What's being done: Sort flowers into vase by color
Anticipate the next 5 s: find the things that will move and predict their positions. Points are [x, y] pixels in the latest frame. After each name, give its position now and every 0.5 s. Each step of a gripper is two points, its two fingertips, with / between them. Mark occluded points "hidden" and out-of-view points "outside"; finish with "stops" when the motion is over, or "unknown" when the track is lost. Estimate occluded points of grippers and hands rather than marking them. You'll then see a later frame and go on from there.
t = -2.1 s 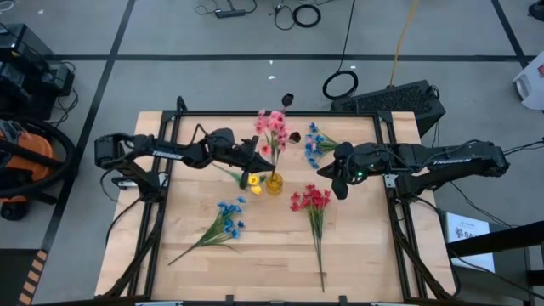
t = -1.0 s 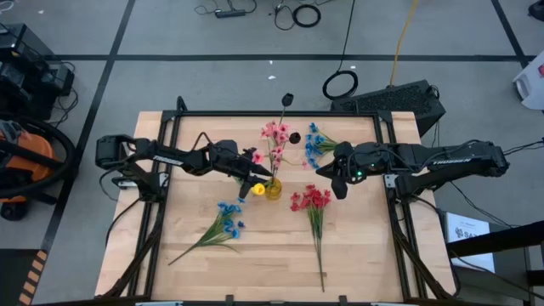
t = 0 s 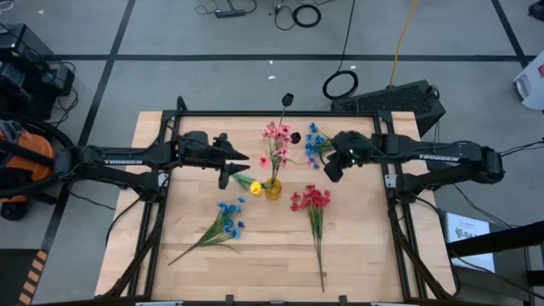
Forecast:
blue flower bunch: [326, 145] [326, 145] [326, 145] [326, 145] [325, 145] [323, 141] [329, 105] [324, 99] [319, 93] [298, 100] [285, 111]
robot's left gripper: [249, 158]/[250, 166] [242, 152]/[245, 159] [241, 153]/[245, 158] [240, 151]/[245, 156] [240, 151]/[244, 156] [239, 152]/[244, 157] stops
robot's right gripper: [327, 158]/[327, 158] [339, 151]/[339, 151] [346, 153]/[346, 153] [343, 149]/[344, 144] [343, 155]/[343, 150] [337, 152]/[337, 152] [331, 127]/[331, 127] [333, 109]/[333, 109] [310, 106]/[310, 106] [288, 117]/[288, 117] [280, 130]/[280, 130]

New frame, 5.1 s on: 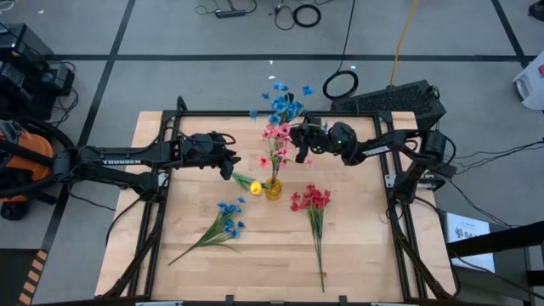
blue flower bunch: [283, 113] [282, 115] [281, 122] [284, 135] stops
robot's left gripper: [236, 153]/[240, 158] [236, 153]/[240, 158] [236, 152]/[240, 158] [236, 152]/[240, 158] [236, 153]/[240, 158] [235, 154]/[238, 158] [236, 153]/[238, 157] [232, 146]/[237, 153] [220, 133]/[226, 141] stops
robot's right gripper: [280, 129]/[280, 129] [282, 127]/[282, 126] [280, 133]/[280, 132] [283, 141]/[285, 134] [308, 141]/[312, 133] [331, 157]/[337, 154] [332, 173]/[334, 172] [338, 191]/[338, 191] [328, 205]/[328, 205] [313, 230]/[320, 228] [309, 245]/[322, 240]

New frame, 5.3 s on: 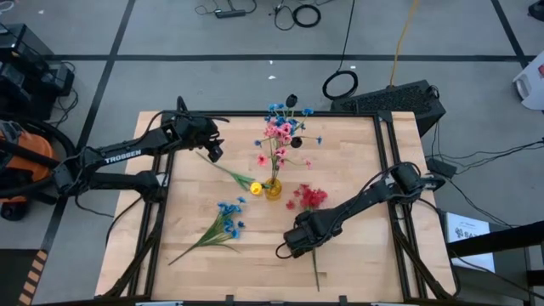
red flower bunch: [310, 217] [309, 196] [343, 161] [366, 143] [337, 162] [318, 168] [324, 164] [334, 160] [316, 157] [302, 155] [289, 156]
robot's right gripper: [311, 245]/[317, 241] [316, 220]/[316, 220] [336, 183]/[336, 183] [341, 158]/[341, 158] [324, 182]/[324, 182] [302, 201]/[302, 201] [312, 182]/[312, 182] [313, 174]/[313, 174] [292, 171]/[292, 171] [285, 168]/[285, 168] [271, 173]/[271, 173]

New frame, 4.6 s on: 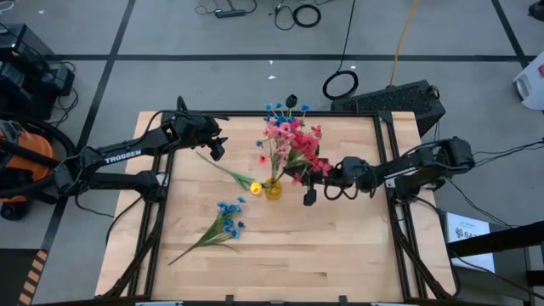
red flower bunch: [300, 155] [286, 156] [273, 157] [278, 160] [282, 162] [287, 165] stops
blue flower bunch: [218, 230] [218, 230] [218, 230] [218, 230] [218, 230] [218, 230] [218, 230] [218, 230] [218, 231] [218, 217] [217, 178]
robot's left gripper: [221, 130]/[227, 138] [221, 130]/[227, 138] [221, 131]/[227, 138] [221, 131]/[227, 138] [222, 131]/[227, 139] [224, 142]/[229, 150] [212, 175]/[217, 184] [201, 215]/[204, 224] [200, 239]/[203, 249] [202, 232]/[202, 233] [207, 193]/[207, 194]
robot's right gripper: [284, 168]/[284, 168] [270, 175]/[270, 175] [270, 178]/[270, 178] [284, 177]/[285, 171] [316, 176]/[317, 172] [329, 178]/[329, 178] stops

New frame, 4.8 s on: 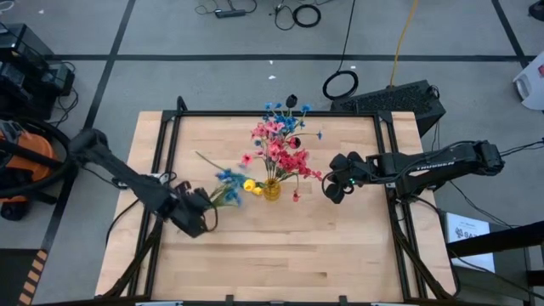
blue flower bunch: [218, 195] [216, 153] [213, 111] [215, 80] [236, 88] [256, 97] [265, 107] [262, 106] [263, 106] [274, 115] [279, 124]
robot's left gripper: [205, 209]/[205, 209] [196, 147]/[196, 147] [213, 128]/[213, 128] [228, 97]/[228, 98] [251, 111]/[251, 111] [267, 117]/[267, 117] [273, 129]/[273, 129] [265, 114]/[265, 114] [271, 122]/[271, 122] [274, 130]/[274, 131] [277, 139]/[277, 140]
robot's right gripper: [328, 178]/[328, 178] [323, 175]/[323, 175] [318, 169]/[318, 169] [314, 164]/[314, 164] [313, 165]/[313, 165] [309, 168]/[309, 168] stops

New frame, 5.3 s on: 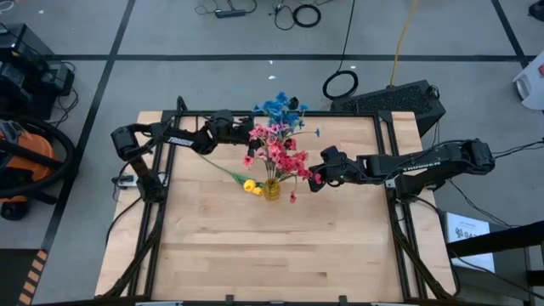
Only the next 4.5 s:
blue flower bunch: [276, 124] [262, 127] stops
yellow tulip: [237, 177] [237, 177] [237, 177] [237, 177] [237, 177] [237, 177] [234, 174] [230, 171] [210, 135] [223, 131]
robot's left gripper: [276, 136]/[276, 140] [268, 136]/[268, 144] [265, 138]/[265, 145] [261, 137]/[262, 144] [240, 146]/[239, 153] [231, 163]/[227, 169] [228, 177]/[228, 177] [222, 175]/[222, 175] [220, 137]/[220, 137] [237, 140]/[237, 140]
robot's right gripper: [309, 169]/[309, 169] [309, 169]/[309, 169] [309, 168]/[309, 168] [309, 168]/[309, 168] [309, 168]/[309, 168] [309, 168]/[309, 168] [308, 174]/[308, 174] [308, 178]/[308, 178] stops

